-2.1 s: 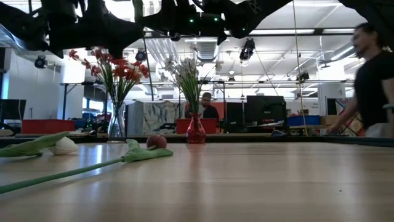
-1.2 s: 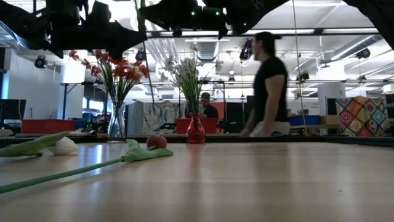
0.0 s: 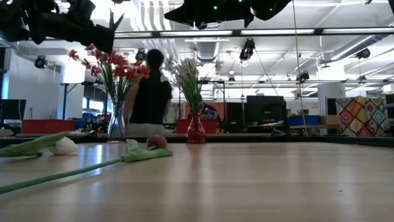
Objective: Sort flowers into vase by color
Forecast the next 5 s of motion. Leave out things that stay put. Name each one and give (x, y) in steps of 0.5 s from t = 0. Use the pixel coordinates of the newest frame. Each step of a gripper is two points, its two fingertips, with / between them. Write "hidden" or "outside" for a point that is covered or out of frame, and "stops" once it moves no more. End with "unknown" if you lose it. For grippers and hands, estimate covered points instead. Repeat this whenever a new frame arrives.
red tulip: (113, 36) (115, 38) (116, 45) (118, 61) (119, 72) (119, 80) (116, 83) (113, 83) (110, 84) stops
robot's left gripper: (113, 39)/(113, 39) (114, 36)/(114, 36) (115, 47)/(115, 47) (117, 62)/(117, 62) (116, 76)/(116, 76) (116, 80)/(119, 81) (112, 84)/(119, 88) (102, 81)/(111, 85) (98, 80)/(106, 83) (100, 79)/(108, 80) (104, 83)/(112, 82)
robot's right gripper: (165, 17)/(165, 17) (165, 17)/(165, 17) (165, 17)/(165, 17) (165, 16)/(165, 16) (165, 16)/(165, 16) (165, 16)/(165, 16) (165, 17)/(165, 17) (165, 17)/(165, 17) (166, 23)/(166, 23) (167, 30)/(167, 30) (173, 48)/(173, 48)

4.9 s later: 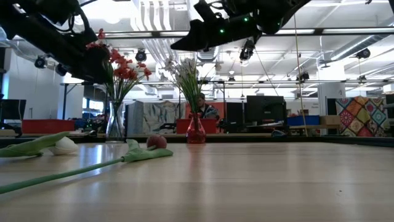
white tulip: (38, 147) (38, 147) (38, 147) (38, 147) (38, 147) (64, 137) (110, 125) (157, 94) (176, 71) (178, 60) (179, 58)
robot's left gripper: (103, 82)/(111, 82) (100, 89)/(106, 86) (84, 102)/(90, 97) (28, 122)/(38, 118) (26, 146)/(34, 145) (59, 141)/(59, 141) (141, 108)/(141, 108) (174, 69)/(174, 69) (179, 50)/(179, 50) (177, 39)/(177, 39) (178, 36)/(178, 36)
robot's right gripper: (171, 47)/(171, 47) (187, 50)/(187, 50) (196, 61)/(196, 61) (196, 62)/(196, 62) (196, 63)/(196, 63) (200, 63)/(200, 63) (205, 69)/(205, 69) (206, 69)/(206, 69) (198, 57)/(199, 60) (194, 51)/(197, 57) (193, 50)/(196, 57)

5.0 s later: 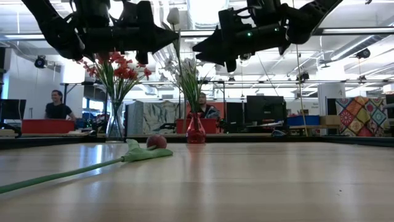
white tulip: (179, 58) (179, 60) (180, 60) (185, 59) (211, 53) (220, 53) (210, 59) (199, 65) (200, 78) stops
robot's left gripper: (178, 36)/(178, 36) (179, 39)/(179, 39) (179, 40)/(179, 40) (176, 46)/(178, 44) (175, 53)/(178, 47) (174, 57)/(177, 51) (173, 58)/(177, 52) (173, 60)/(176, 55) stops
robot's right gripper: (193, 50)/(196, 57) (182, 52)/(187, 62) (169, 56)/(174, 63) (173, 60)/(174, 60) (201, 46)/(202, 46) (223, 40)/(224, 40) (204, 43)/(204, 44) (194, 59)/(195, 59) (194, 59)/(194, 61) (193, 59)/(194, 64) (192, 59)/(194, 66)

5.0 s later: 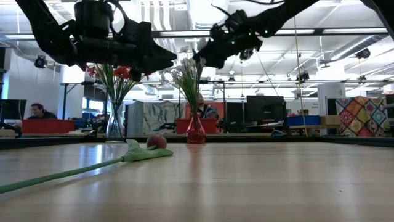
white tulip: (198, 79) (208, 80) (214, 83) (214, 83) (214, 83) (214, 83) (211, 84) (207, 84) (204, 84) stops
robot's left gripper: (173, 63)/(176, 57) (173, 63)/(176, 58) (173, 63)/(176, 58) (173, 64)/(176, 59) (173, 63)/(176, 58) (173, 64)/(176, 59) (173, 64)/(176, 59) (173, 64)/(176, 59) (173, 64)/(176, 59) (173, 64)/(176, 59) (173, 71)/(176, 66)
robot's right gripper: (192, 59)/(194, 66) (201, 40)/(202, 48) (215, 19)/(215, 22) (232, 36)/(232, 36) (236, 69)/(237, 70) (214, 75)/(219, 78) (212, 79)/(213, 79) (205, 80)/(205, 81) (200, 83)/(205, 85) (205, 77)/(212, 79) (221, 64)/(227, 66)

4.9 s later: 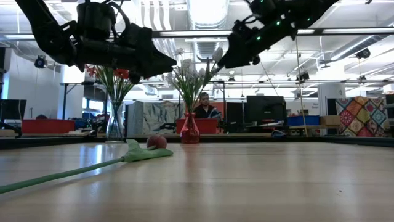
red tulip: (117, 160) (117, 160) (117, 160) (117, 160) (111, 118) (119, 72) (123, 44) (121, 38) (122, 44) (122, 51) (120, 58)
robot's left gripper: (173, 68)/(176, 63) (171, 94)/(174, 90) (144, 126)/(153, 119) (149, 152)/(161, 148) (149, 112)/(149, 112) (131, 35)/(131, 35) (126, 10)/(126, 10) (125, 4)/(125, 4) (128, 14)/(128, 14) (131, 25)/(131, 25) (125, 36)/(125, 36)
robot's right gripper: (217, 67)/(223, 69) (236, 68)/(239, 70) (247, 79)/(248, 79) (249, 82)/(249, 82) (248, 80)/(248, 80) (246, 75)/(246, 75) (245, 71)/(246, 72) (244, 68)/(245, 68) stops

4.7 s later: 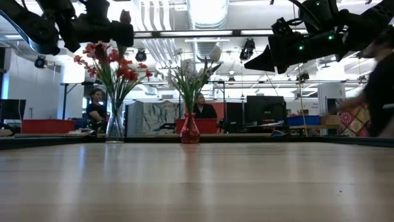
red tulip: (121, 54) (120, 61) (118, 69) (115, 70) (113, 71) (113, 74) (114, 76) stops
robot's left gripper: (127, 29)/(127, 29) (125, 42)/(125, 42) (122, 52)/(123, 52) (115, 52)/(122, 55) (108, 48)/(116, 51) (109, 59)/(116, 62) (105, 60)/(113, 63) (103, 52)/(110, 53) (102, 37)/(109, 39) (95, 25)/(100, 26) (110, 28)/(110, 28)

